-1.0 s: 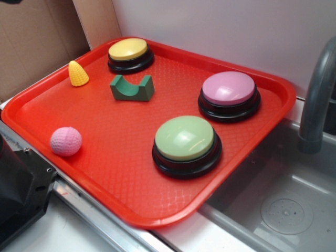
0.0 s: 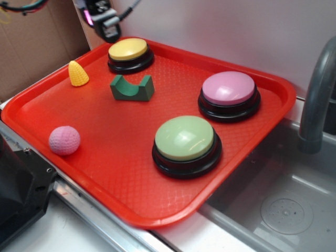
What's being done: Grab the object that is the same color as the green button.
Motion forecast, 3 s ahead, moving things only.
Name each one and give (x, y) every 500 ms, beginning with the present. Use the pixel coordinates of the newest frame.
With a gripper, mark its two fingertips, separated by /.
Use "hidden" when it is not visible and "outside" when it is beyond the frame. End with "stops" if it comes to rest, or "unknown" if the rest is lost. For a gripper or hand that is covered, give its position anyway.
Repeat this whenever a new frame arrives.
green arch block: (132, 89) (132, 89) (132, 89) (132, 89) (108, 75) (79, 58) (61, 48)
robot's right gripper: (100, 28)/(114, 38) (137, 51)/(147, 68) (137, 75)/(139, 96) (142, 87)/(140, 109) (152, 87)/(150, 107) (129, 82)/(131, 98) (59, 23)/(73, 36)

